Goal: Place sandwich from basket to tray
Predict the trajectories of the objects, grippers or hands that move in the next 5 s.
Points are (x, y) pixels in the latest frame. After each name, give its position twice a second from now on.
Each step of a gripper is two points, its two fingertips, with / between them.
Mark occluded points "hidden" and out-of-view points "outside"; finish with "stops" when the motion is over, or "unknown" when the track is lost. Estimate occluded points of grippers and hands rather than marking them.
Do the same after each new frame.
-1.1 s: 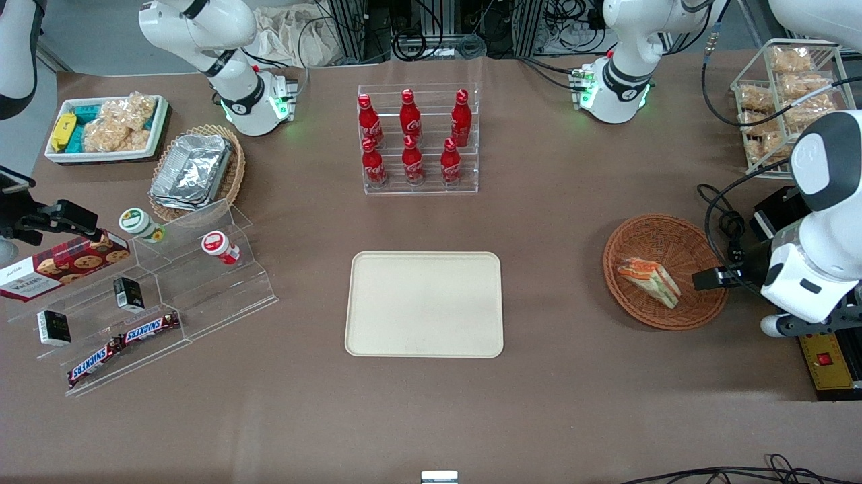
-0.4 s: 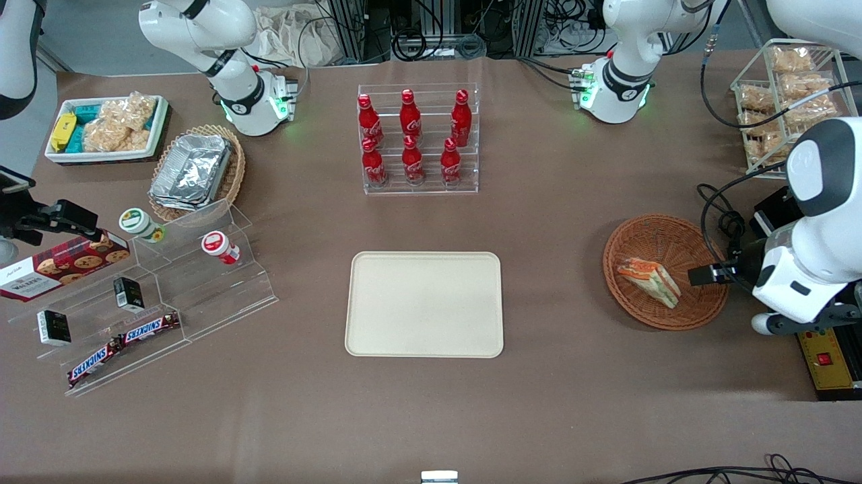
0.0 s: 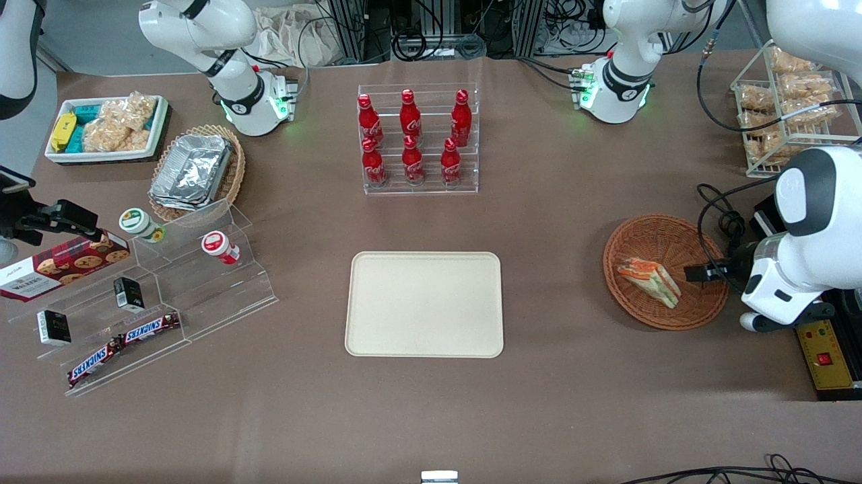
wrapped triangular sandwich: (649, 280) (649, 280) (650, 280) (662, 274) (675, 269) (667, 266) (598, 272) hidden hidden hidden (477, 305)
gripper: (689, 280)/(732, 270) (671, 299)/(701, 276) (651, 298)/(676, 274) (647, 293)/(665, 274) (662, 280)/(671, 271) (682, 274)/(690, 269) (567, 279)/(577, 278) (489, 292)/(497, 293) (473, 304)/(481, 304) (470, 305)/(501, 304) (541, 311)/(584, 303)

